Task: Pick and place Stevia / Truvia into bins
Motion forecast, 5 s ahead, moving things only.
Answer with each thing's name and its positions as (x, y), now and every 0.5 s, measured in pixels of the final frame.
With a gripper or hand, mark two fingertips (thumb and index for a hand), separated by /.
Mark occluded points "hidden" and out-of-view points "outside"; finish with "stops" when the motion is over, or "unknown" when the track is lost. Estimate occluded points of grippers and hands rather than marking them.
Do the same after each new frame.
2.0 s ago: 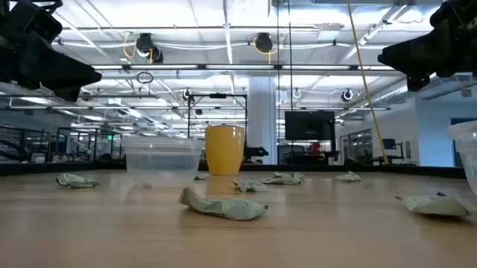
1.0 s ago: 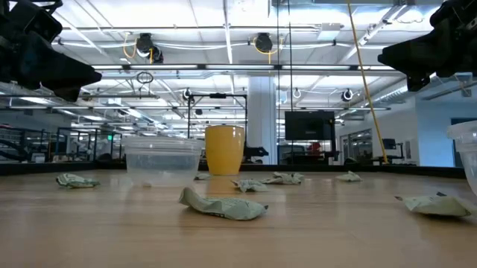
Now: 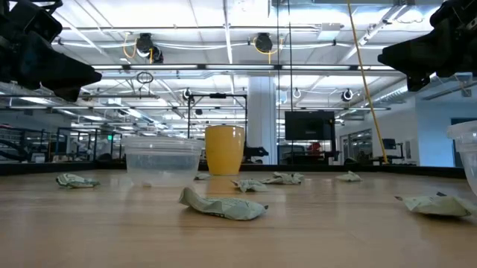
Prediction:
hand on the right: outside (151, 81)/(153, 87) (193, 91)/(193, 96) (261, 96)/(260, 102) (316, 109)/(317, 114) (362, 114)/(362, 119) (384, 120)/(382, 125) outside outside outside outside
hand on the left: outside outside (192, 135)/(193, 139) outside outside outside (331, 158)/(329, 163) (345, 157)/(343, 161) (348, 153)/(347, 157) (345, 141)/(343, 144) (341, 137)/(340, 140)
robot's left gripper: (99, 76)/(92, 71) (99, 77)/(92, 71) (99, 77)/(92, 71) (99, 75)/(93, 69) (104, 33)/(97, 24) (113, 34)/(112, 25) (119, 65)/(118, 58) (70, 94)/(64, 87) (59, 114)/(54, 109) (61, 113)/(59, 108) (63, 156)/(63, 155)

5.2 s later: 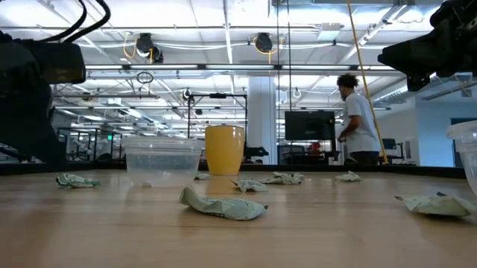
green sweetener packet: (77, 181) (84, 157) (90, 132) (123, 136) (162, 146) (160, 179) (157, 178) stops
clear plastic tub: (162, 161) (162, 161) (162, 161) (162, 161) (162, 161) (148, 161) (145, 160) stops
hand on the right: outside outside (314, 146)/(312, 150) (314, 146)/(311, 150) (314, 147)/(311, 150) outside (347, 117)/(344, 118) (354, 120)/(352, 122) (369, 123)/(367, 126) outside outside
hand on the left: (340, 138)/(339, 141) (339, 138)/(338, 142) (337, 139)/(337, 143) (343, 140)/(343, 143) (350, 140)/(351, 144) (366, 144)/(367, 148) (385, 140)/(387, 145) (396, 141)/(399, 145) (409, 140)/(412, 145) (423, 137)/(426, 142) (435, 132)/(438, 138)
robot's left gripper: (67, 169)/(66, 168) (79, 180)/(80, 181) (88, 155)/(88, 155) (165, 94)/(165, 94) (165, 144)/(165, 144) (162, 175)/(162, 175) (161, 174)/(162, 176) (175, 116)/(175, 114) (214, 33)/(216, 27) (220, 21)/(222, 15) (219, 24)/(221, 18)
robot's right gripper: (384, 55)/(380, 59) (384, 55)/(380, 59) (384, 54)/(380, 59) (384, 55)/(380, 59) (384, 55)/(380, 59) (384, 55)/(380, 60) (384, 58)/(380, 62) (377, 45)/(372, 50) (352, 57)/(349, 60) (357, 158)/(356, 156) (354, 175)/(355, 172)

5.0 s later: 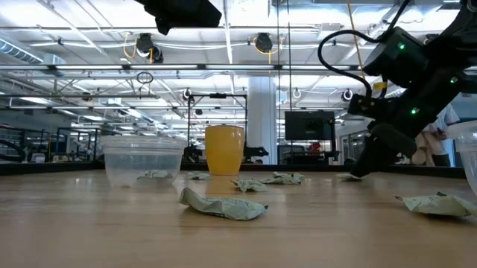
green sweetener packet: (349, 177) (345, 177) (345, 113) (423, 54) hidden hidden hidden hidden hidden hidden hidden
clear plastic tub: (468, 155) (468, 155) (468, 155) (468, 155) (468, 155) hidden hidden (473, 138) stops
robot's left gripper: (219, 24)/(221, 18) (218, 26)/(220, 20) (217, 29)/(219, 23) (216, 31)/(218, 24) (216, 31)/(218, 24) (216, 31)/(218, 24) (216, 32)/(218, 25) (214, 34)/(217, 27) (220, 58)/(223, 51) (218, 83)/(224, 80) (195, 140)/(200, 138)
robot's right gripper: (354, 174)/(355, 171) (359, 182)/(359, 182) (344, 108)/(344, 108) (474, 52)/(474, 52) outside outside outside outside outside/(399, 7) (344, 48)/(339, 54) (353, 83)/(347, 86)

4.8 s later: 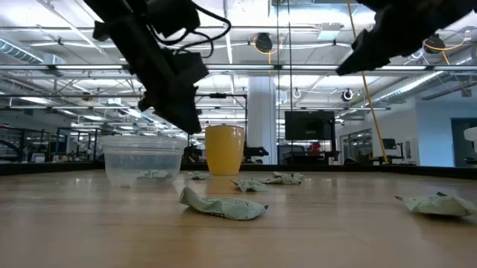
green sweetener packet: (199, 176) (199, 176) (199, 176) (201, 155) (203, 135) (161, 105) (140, 154) (136, 163) (143, 173) stops
robot's left gripper: (195, 133)/(201, 131) (196, 154)/(201, 152) (193, 170)/(198, 170) (190, 176)/(193, 177) (204, 137)/(204, 137) (161, 107)/(161, 107) (145, 157)/(145, 157) (140, 159)/(140, 159) (144, 159)/(145, 160) (143, 139)/(145, 138) (174, 78)/(176, 75)
robot's right gripper: (347, 68)/(341, 72) (359, 101)/(354, 103) (349, 91)/(346, 94) (349, 91)/(345, 94) (350, 91)/(345, 94) (348, 89)/(344, 92) (348, 88)/(343, 91) (348, 88)/(344, 91) (348, 88)/(344, 91) (332, 97)/(326, 97) (300, 143)/(302, 142)

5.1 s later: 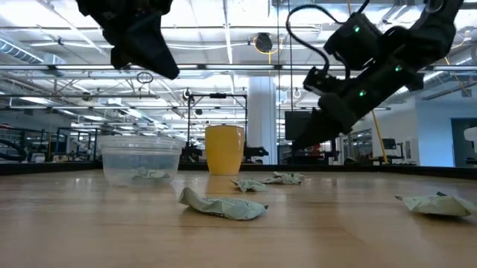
green sweetener packet: (288, 176) (295, 146) (302, 116) (306, 98) hidden hidden hidden hidden hidden hidden hidden
robot's left gripper: (177, 78)/(178, 75) (176, 79)/(178, 77) (176, 80)/(177, 77) (176, 79)/(178, 77) (177, 79)/(179, 76) (177, 79)/(179, 76) (177, 79)/(179, 76) (177, 78)/(179, 76) (178, 78)/(180, 76) (205, 57)/(207, 52) (217, 61)/(215, 50)
robot's right gripper: (295, 147)/(297, 146) (297, 175)/(299, 172) (298, 168)/(298, 168) (377, 26)/(377, 26) outside outside outside outside (450, 118)/(426, 118) (348, 116)/(340, 112) (338, 112)/(333, 109)

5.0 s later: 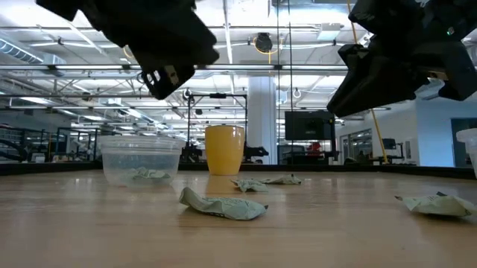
green sweetener packet: (224, 206) (224, 206) (224, 206) (235, 205) (246, 204) (257, 203) (253, 182) (249, 161) (207, 120) (143, 143) (139, 163)
robot's left gripper: (217, 61)/(215, 50) (198, 134)/(191, 132) (218, 134)/(204, 125) (210, 193)/(194, 201) (213, 193)/(206, 198) (224, 180)/(222, 181) (238, 166)/(228, 172) (244, 196)/(241, 200) (196, 110)/(195, 110) (132, 143)/(132, 143) (145, 144)/(145, 147)

